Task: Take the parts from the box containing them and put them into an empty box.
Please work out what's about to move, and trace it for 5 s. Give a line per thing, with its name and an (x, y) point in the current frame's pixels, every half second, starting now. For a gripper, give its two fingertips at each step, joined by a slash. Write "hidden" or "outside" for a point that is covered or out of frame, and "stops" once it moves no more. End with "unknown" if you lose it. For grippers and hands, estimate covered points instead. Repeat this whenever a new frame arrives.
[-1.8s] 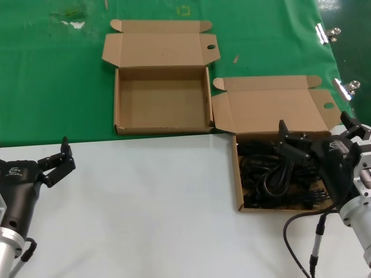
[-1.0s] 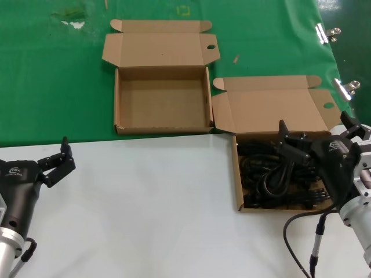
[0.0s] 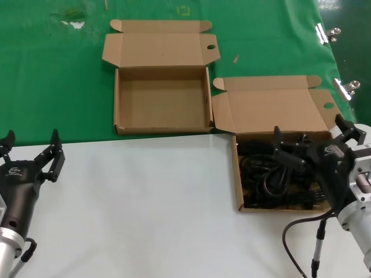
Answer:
bundled black power cord: (283, 167) (283, 167) (283, 167) (283, 167) (283, 167) (283, 167) (285, 168) (286, 170) (283, 166) (279, 159) (264, 141)
robot's left gripper: (9, 133)/(55, 133) (23, 130)/(44, 130) (31, 129)/(37, 129) stops
robot's right gripper: (277, 129)/(335, 117) (258, 134)/(313, 105) (247, 160)/(278, 103) (278, 179)/(271, 117) (301, 185)/(275, 140) (297, 172)/(268, 137) (297, 180)/(269, 150) (298, 179)/(278, 158) (292, 171)/(282, 161) (289, 163)/(286, 159) (273, 142)/(271, 137)

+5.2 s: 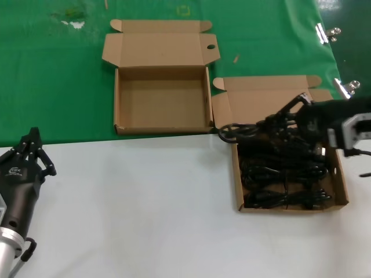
bundled black power cord: (255, 133) (214, 115) (183, 101) (170, 96) (167, 97) (164, 95) stops
robot's right gripper: (262, 132)/(261, 127) (223, 116)/(222, 111) (187, 101)/(186, 96) (169, 97)/(168, 92) (170, 100)/(169, 96) (168, 99)/(167, 94) (170, 105)/(166, 94) (168, 105)/(161, 77) (187, 97)/(181, 51) (235, 95)/(235, 42) (266, 111)/(270, 56)

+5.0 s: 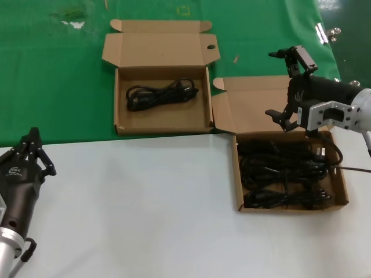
robot's left gripper: (32, 129)/(36, 129) (31, 129)/(37, 129) (21, 130)/(46, 130) (7, 134)/(57, 134) outside/(62, 137) outside/(64, 138) stops
robot's right gripper: (266, 111)/(270, 56) (256, 114)/(267, 59) (243, 116)/(268, 63) (240, 117)/(280, 71) (249, 117)/(300, 84) (269, 120)/(327, 104) (277, 121)/(336, 110) stops

